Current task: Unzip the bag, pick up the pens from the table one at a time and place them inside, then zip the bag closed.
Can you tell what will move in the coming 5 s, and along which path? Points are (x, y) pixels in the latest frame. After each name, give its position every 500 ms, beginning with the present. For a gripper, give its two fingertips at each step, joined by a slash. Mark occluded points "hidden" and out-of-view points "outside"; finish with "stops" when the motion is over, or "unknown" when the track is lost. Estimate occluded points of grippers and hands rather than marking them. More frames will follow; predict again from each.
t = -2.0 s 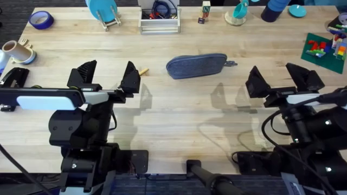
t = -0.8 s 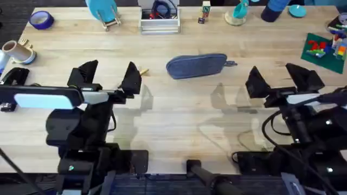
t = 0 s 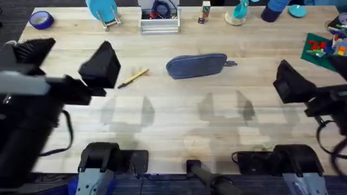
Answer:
left gripper: (54, 40)/(107, 41) (81, 28)/(106, 24) (92, 22)/(110, 23) (101, 24)/(121, 34) (117, 30)/(137, 54) (137, 37)/(151, 64) (155, 46)/(162, 71) (165, 55)/(170, 77) (174, 56)/(177, 77) (173, 57)/(177, 75) (174, 60)/(176, 70)
right gripper: (283, 60)/(329, 56) (291, 54)/(331, 50) (290, 50)/(326, 40) (286, 49)/(326, 36) (286, 49)/(326, 36) (285, 50)/(326, 36) (285, 50)/(326, 36) (285, 50)/(326, 36) (285, 50)/(326, 36) (285, 50)/(326, 36) (283, 57)/(323, 32)

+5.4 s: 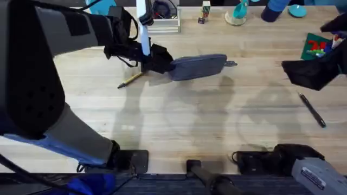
right gripper: (282, 63)/(320, 29) (274, 62)/(295, 28) (260, 66)/(268, 36) (246, 70)/(249, 44) (234, 74)/(233, 50) (231, 75)/(231, 52) (229, 75)/(230, 54) (226, 75)/(227, 55) stops

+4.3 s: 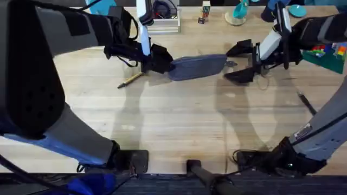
right gripper: (223, 75)/(226, 55) (223, 75)/(226, 55) (224, 72)/(226, 56) (226, 68)/(227, 57) (228, 63)/(229, 59) (229, 58)/(229, 55) (229, 55)/(229, 52) (229, 54)/(229, 52) (227, 55)/(228, 52) (225, 54)/(226, 51) (220, 53)/(220, 51)

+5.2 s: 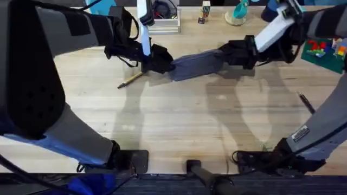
left gripper: (174, 62)/(175, 67) (173, 62)/(175, 67) (173, 62)/(175, 67) (172, 62)/(173, 67) (171, 62)/(172, 67) (171, 62)/(172, 67) (171, 62)/(173, 68) (171, 55)/(176, 78) (166, 56)/(171, 76) (157, 46)/(165, 74) (136, 62)/(155, 89)
right gripper: (215, 54)/(215, 51) (203, 59)/(203, 56) (196, 60)/(196, 58) (187, 60)/(187, 57) (172, 63)/(171, 61) (173, 68)/(171, 60) (172, 81)/(163, 58) (172, 82)/(163, 58) (173, 72)/(166, 50) (188, 67)/(184, 43) (211, 73)/(212, 48)

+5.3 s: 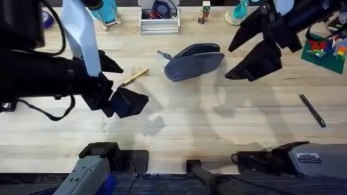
left gripper: (124, 71)/(148, 98) (116, 62)/(145, 90) stops
right gripper: (225, 76)/(229, 51) (228, 70)/(230, 58) (224, 48)/(224, 45) (217, 42)/(217, 39) (211, 48)/(210, 46) (207, 51)/(206, 49) (205, 54)/(204, 52) (203, 56)/(202, 54) (202, 60)/(201, 57) (202, 66)/(196, 56) (201, 73)/(190, 54)

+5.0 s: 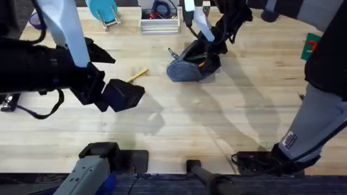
right gripper: (201, 73)/(190, 54) (201, 72)/(190, 54) (204, 65)/(197, 54) (207, 58)/(204, 55) (222, 63)/(220, 61) (240, 71)/(238, 68) (258, 79)/(256, 76) (265, 89)/(263, 83) (270, 99)/(267, 90) (278, 109)/(275, 100) (284, 115)/(280, 106)

